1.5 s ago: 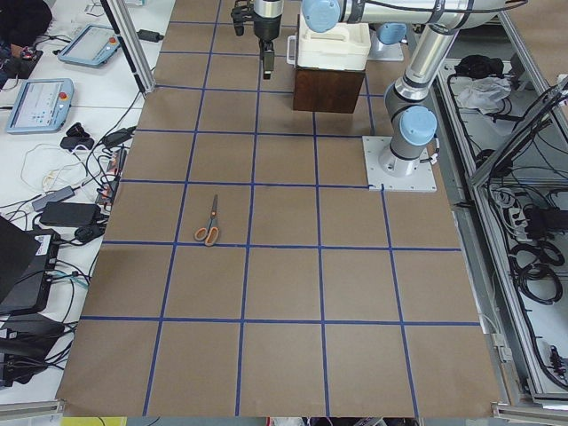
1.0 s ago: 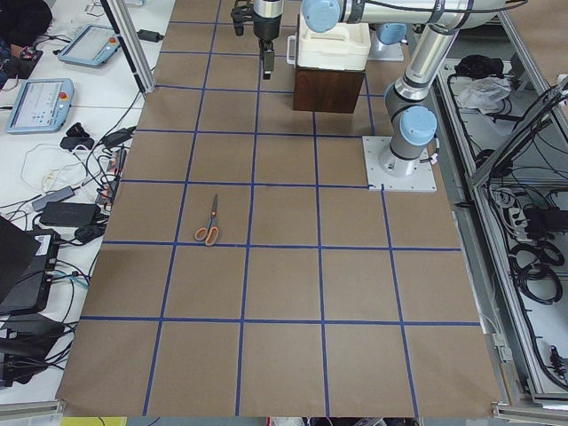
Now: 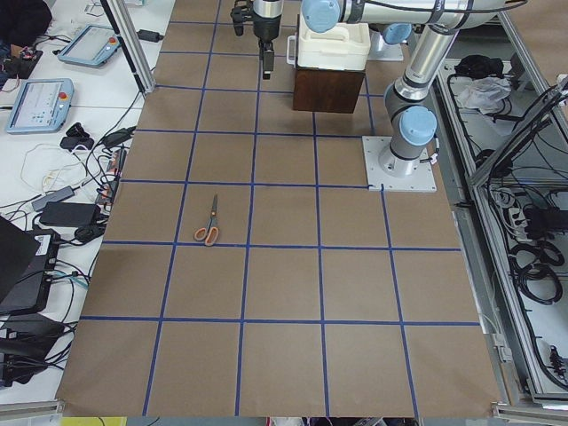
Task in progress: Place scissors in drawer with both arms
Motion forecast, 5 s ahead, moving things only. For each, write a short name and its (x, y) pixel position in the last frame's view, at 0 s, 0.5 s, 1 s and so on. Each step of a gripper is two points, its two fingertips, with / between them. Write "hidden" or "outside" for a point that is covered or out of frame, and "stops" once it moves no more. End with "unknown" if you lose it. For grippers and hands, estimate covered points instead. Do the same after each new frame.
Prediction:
robot's right gripper: (272, 23)/(257, 17) (279, 42)/(261, 38) (283, 44)/(264, 43) (288, 48)/(269, 49) (289, 48)/(270, 48) (290, 47)/(271, 48) (291, 47)/(272, 48) (291, 48)/(272, 50) (290, 51)/(271, 52) (289, 53)/(270, 54) (286, 53)/(267, 53)

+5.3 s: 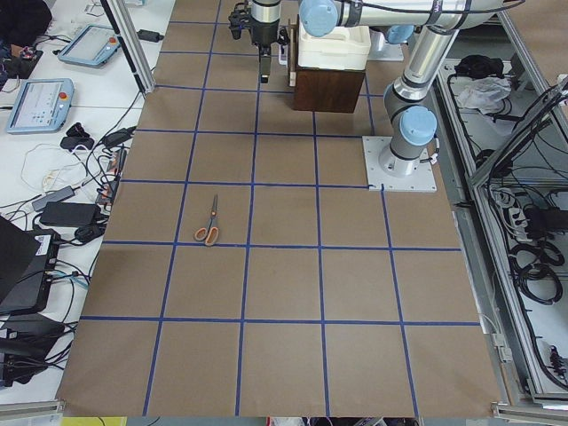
wooden drawer with white handle: (305, 55) (299, 55) (293, 55) (287, 55) (283, 55) (280, 55) stops
robot's left gripper: (264, 83)/(263, 65) (264, 83)/(263, 65) (264, 83)/(263, 65) (264, 83)/(263, 65) (264, 83)/(263, 65) (264, 83)/(263, 65) (264, 83)/(263, 65) (264, 83)/(263, 65) (264, 83)/(263, 65) (263, 84)/(263, 66) (259, 99)/(259, 79)
robot's right gripper: (283, 55)/(264, 55) (277, 55)/(258, 55) (272, 56)/(253, 55) (265, 54)/(246, 52) (260, 50)/(241, 48) (259, 51)/(240, 49) (255, 47)/(236, 45) (253, 45)/(233, 43) (252, 35)/(233, 33) (265, 30)/(247, 30) (269, 26)/(250, 27)

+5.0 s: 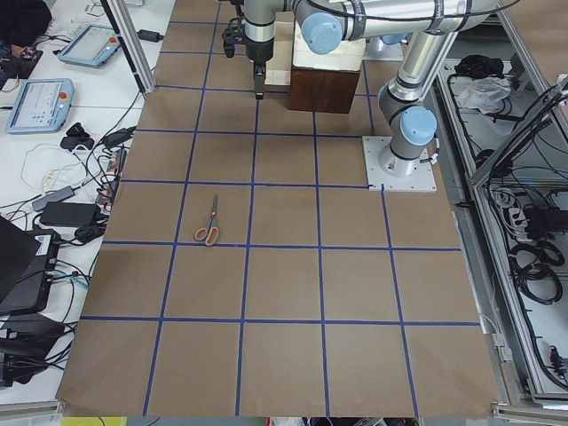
robot's left gripper: (259, 99)/(259, 79) (254, 118)/(258, 97) (249, 158)/(264, 137) (227, 190)/(252, 179) (213, 212)/(240, 211) (202, 216)/(228, 220) (202, 219)/(227, 222) (204, 220)/(229, 222) (206, 222)/(228, 224) (208, 221)/(225, 222) (210, 221)/(219, 222)
robot's right gripper: (269, 27)/(251, 28) outside outside outside outside stops

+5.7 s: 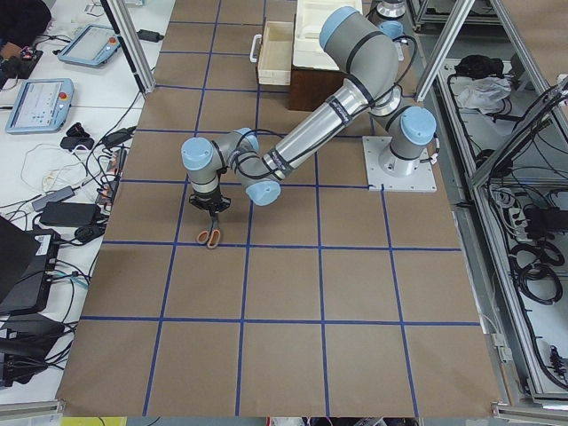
orange-handled scissors: (211, 228) (211, 228) (211, 228) (211, 228) (211, 228) (212, 228) (214, 229) (215, 229) (213, 228) (216, 201) (221, 166)
robot's left gripper: (213, 214)/(215, 214) (208, 218)/(221, 219) (204, 219)/(226, 221) (206, 220)/(228, 222) (208, 221)/(227, 223) (210, 224)/(227, 225) (212, 224)/(226, 225) (215, 225)/(223, 225) (213, 223)/(222, 223) (214, 205)/(223, 206) (219, 162)/(229, 161)

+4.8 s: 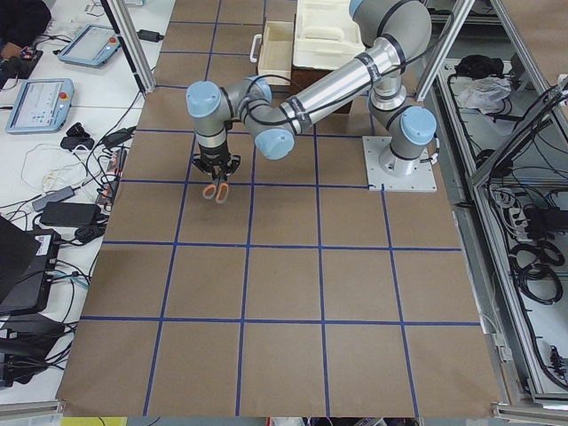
orange-handled scissors: (217, 182) (230, 130) (243, 87) (254, 62) (265, 40) (267, 39) (270, 39) (272, 42) (274, 45) (275, 48) (275, 53)
robot's left gripper: (216, 177)/(226, 178) (228, 123)/(238, 122) (237, 84)/(247, 83) (250, 55)/(259, 55) (265, 39)/(273, 40) (265, 39)/(273, 40) (268, 39)/(276, 39) (270, 44)/(278, 43) (272, 46)/(279, 45) (273, 48)/(280, 48) (273, 51)/(280, 50)

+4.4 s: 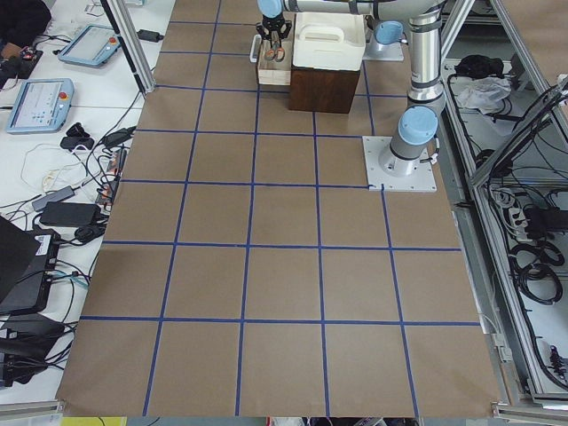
orange-handled scissors: (275, 47) (275, 52) (275, 58) (276, 61) stops
robot's left gripper: (273, 48)/(280, 47) (273, 51)/(280, 50) (269, 50)/(284, 49) (268, 47)/(286, 45) (271, 33)/(290, 31) (260, 34)/(281, 29) (245, 56)/(264, 46) (248, 58)/(252, 41) (259, 61)/(257, 44) (266, 61)/(263, 43) (268, 61)/(265, 43)

